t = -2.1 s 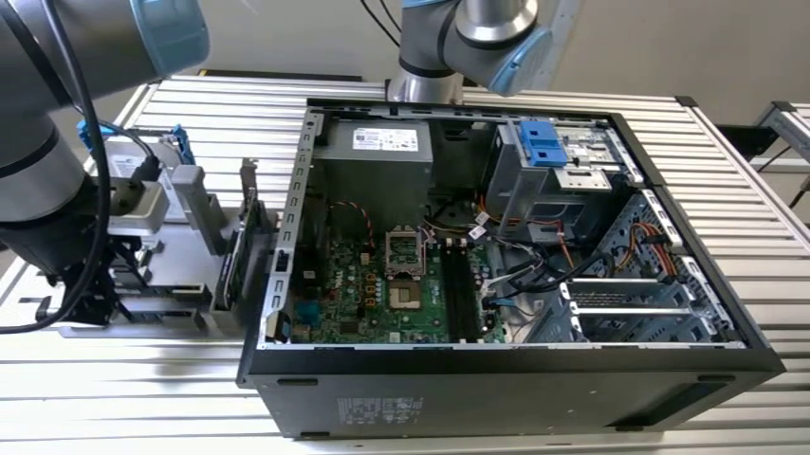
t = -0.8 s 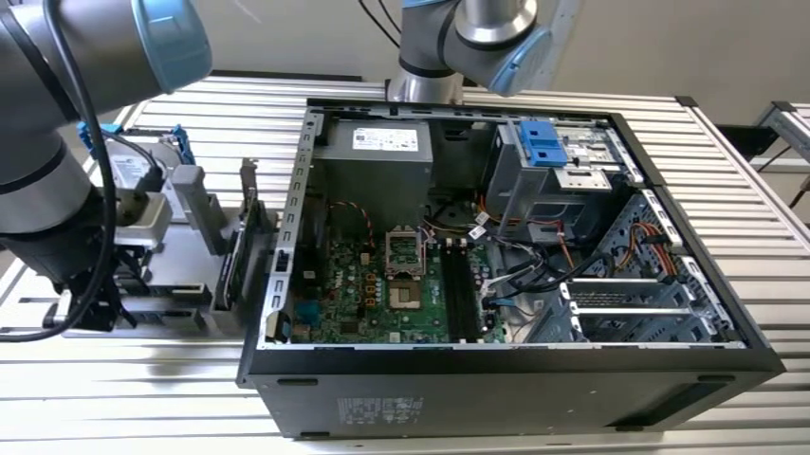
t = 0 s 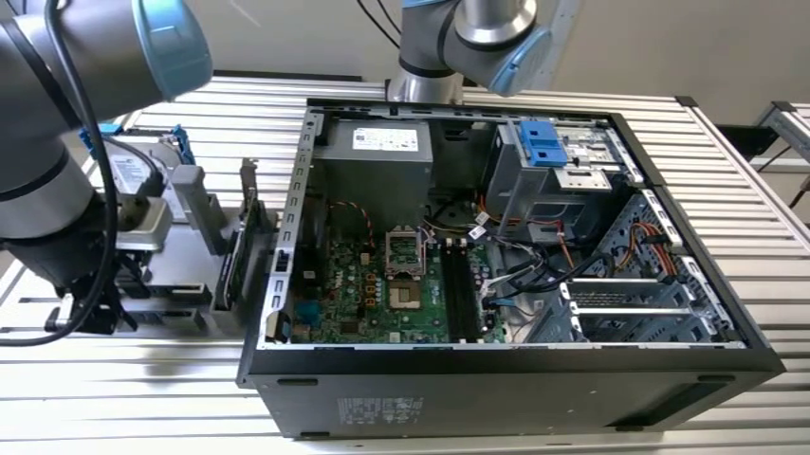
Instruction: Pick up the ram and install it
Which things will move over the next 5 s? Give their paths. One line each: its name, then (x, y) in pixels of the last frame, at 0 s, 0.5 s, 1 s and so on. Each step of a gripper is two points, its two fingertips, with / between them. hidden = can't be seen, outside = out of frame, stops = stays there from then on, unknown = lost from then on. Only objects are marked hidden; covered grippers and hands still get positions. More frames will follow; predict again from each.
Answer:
gripper: (114, 345)/(142, 276) (115, 347)/(142, 278) (116, 348)/(143, 280) (116, 348)/(143, 280) (116, 349)/(144, 280) (116, 349)/(143, 281) (135, 318)/(135, 318) stops

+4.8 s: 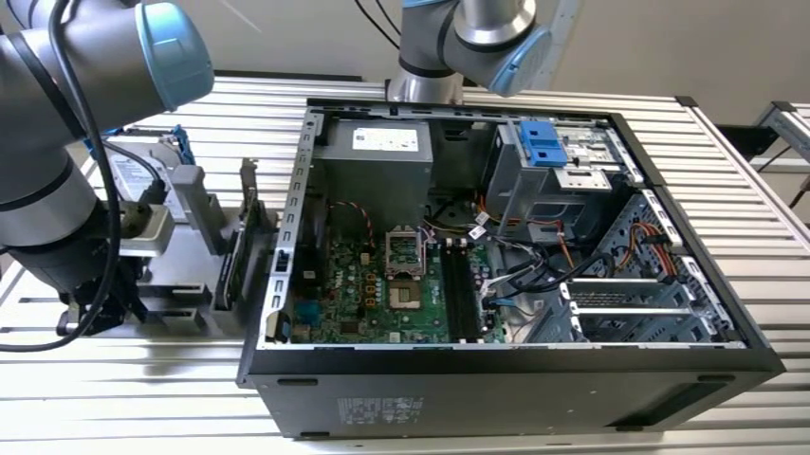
RAM stick: (133, 316) (131, 314) (129, 312) (124, 308) (120, 305) (117, 302) (114, 300) (112, 298) (109, 295) (106, 293) (102, 290)
gripper: (135, 318)/(135, 318) (135, 318)/(135, 318) (132, 315)/(132, 315) (129, 311)/(129, 311) (126, 308)/(126, 308) (124, 305)/(124, 305) (122, 302)/(122, 302) (120, 300)/(120, 300) (118, 298)/(118, 298) (116, 296)/(116, 296) (113, 293)/(113, 293)

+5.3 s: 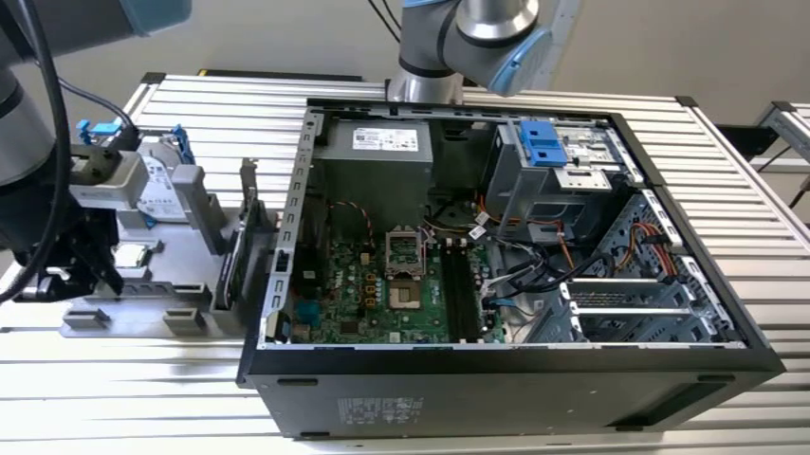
RAM stick: (100, 288) (96, 284) (92, 280) (88, 276) (84, 272) (80, 268) (77, 263) (74, 260) (71, 256) (68, 253) (65, 249)
gripper: (111, 290)/(111, 290) (108, 287)/(108, 287) (104, 283)/(104, 283) (101, 278)/(101, 278) (97, 274)/(97, 274) (93, 270)/(93, 270) (90, 265)/(90, 265) (86, 262)/(86, 262) (83, 258)/(83, 258) (80, 254)/(80, 254) (76, 250)/(76, 250)

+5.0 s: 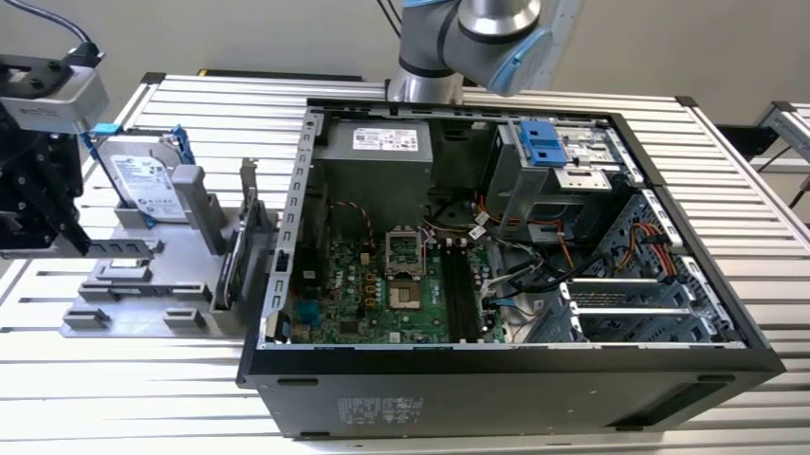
RAM stick: (65, 249) (61, 244) (57, 240) (54, 235) (51, 230) (47, 225) (43, 219) (39, 213) (35, 207) (30, 201) (27, 197)
gripper: (76, 250)/(76, 250) (72, 245)/(72, 245) (68, 241)/(68, 241) (64, 236)/(64, 236) (59, 231)/(59, 231) (55, 225)/(55, 225) (50, 220)/(50, 220) (45, 214)/(45, 214) (40, 209)/(40, 209) (36, 203)/(36, 203) (31, 198)/(31, 198)

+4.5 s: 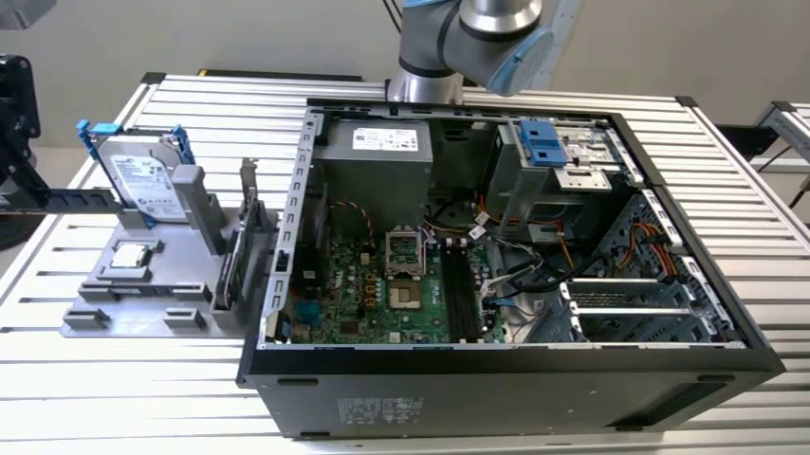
RAM stick: (30, 201) (27, 197) (23, 193) (26, 191) (33, 191) (40, 191) (49, 191) (60, 192) (72, 193) (83, 194) (97, 195)
gripper: (36, 203)/(36, 203) (31, 198)/(31, 198) (27, 193)/(27, 193) (25, 192)/(25, 192) (30, 191)/(30, 191) (40, 191)/(40, 191) (52, 192)/(52, 192) (65, 192)/(65, 192) (78, 193)/(78, 193) (91, 194)/(91, 194) (105, 196)/(105, 196)

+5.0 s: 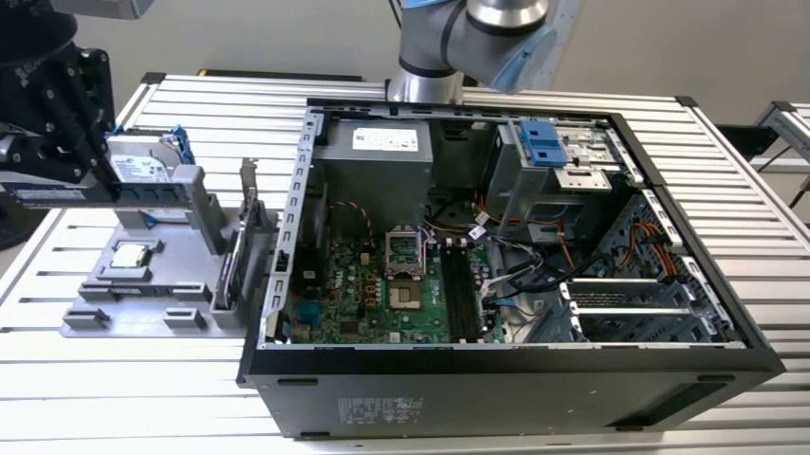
RAM stick: (97, 195) (113, 197) (136, 199) (160, 203) (175, 205) (190, 206) (206, 208) (220, 210) (235, 212) (252, 213) (268, 214)
gripper: (105, 196)/(105, 196) (120, 198)/(120, 198) (151, 202)/(151, 202) (168, 204)/(168, 204) (181, 206)/(181, 206) (195, 207)/(195, 207) (213, 209)/(213, 209) (229, 210)/(229, 210) (245, 212)/(245, 212) (261, 214)/(261, 214) (277, 215)/(277, 215)

